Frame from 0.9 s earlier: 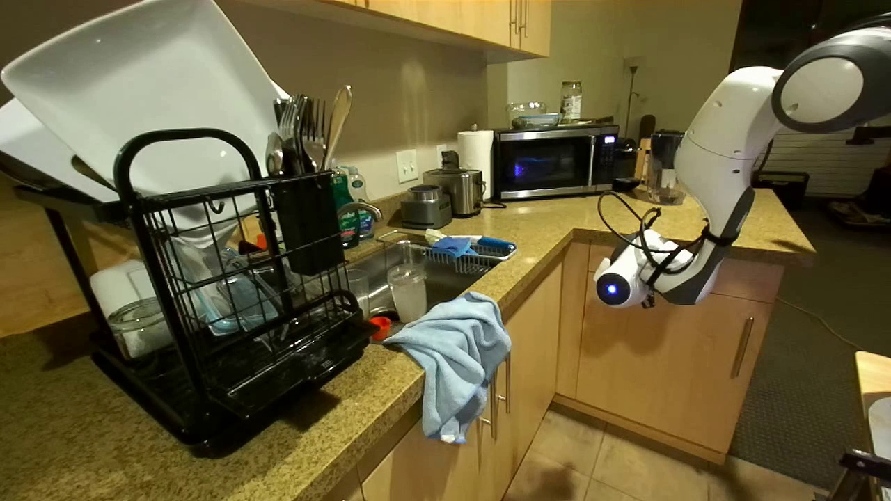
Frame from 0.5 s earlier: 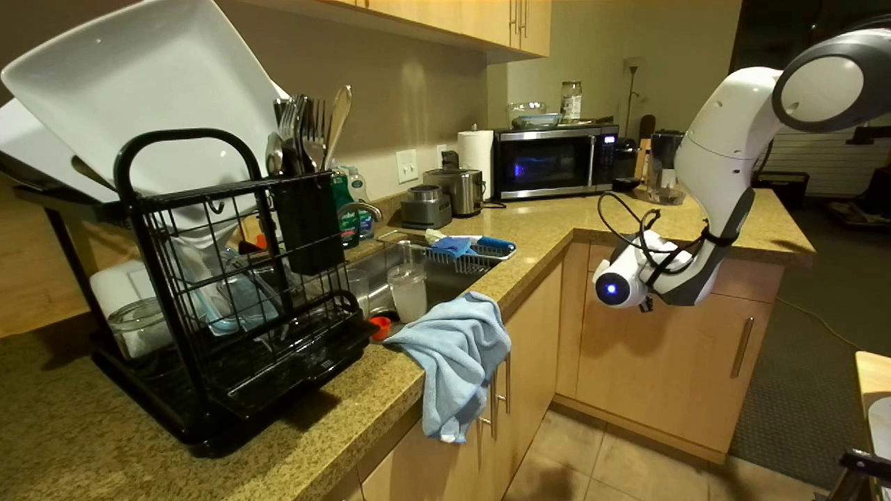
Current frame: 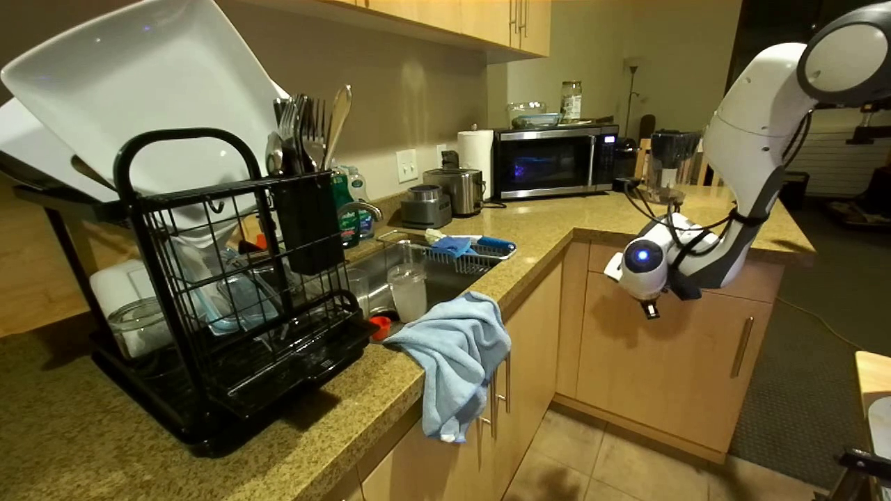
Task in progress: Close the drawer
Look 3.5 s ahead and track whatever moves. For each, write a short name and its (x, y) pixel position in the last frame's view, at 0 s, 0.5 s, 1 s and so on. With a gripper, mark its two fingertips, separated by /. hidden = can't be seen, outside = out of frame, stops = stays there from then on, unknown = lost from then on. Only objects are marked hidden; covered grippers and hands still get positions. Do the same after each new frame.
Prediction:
gripper: (642, 291)/(648, 311) (666, 288)/(681, 315) (702, 321)/(724, 347) (697, 316)/(719, 335) (676, 254)/(697, 263) (688, 234)/(710, 242) (697, 229)/(723, 237) (698, 229)/(723, 238)

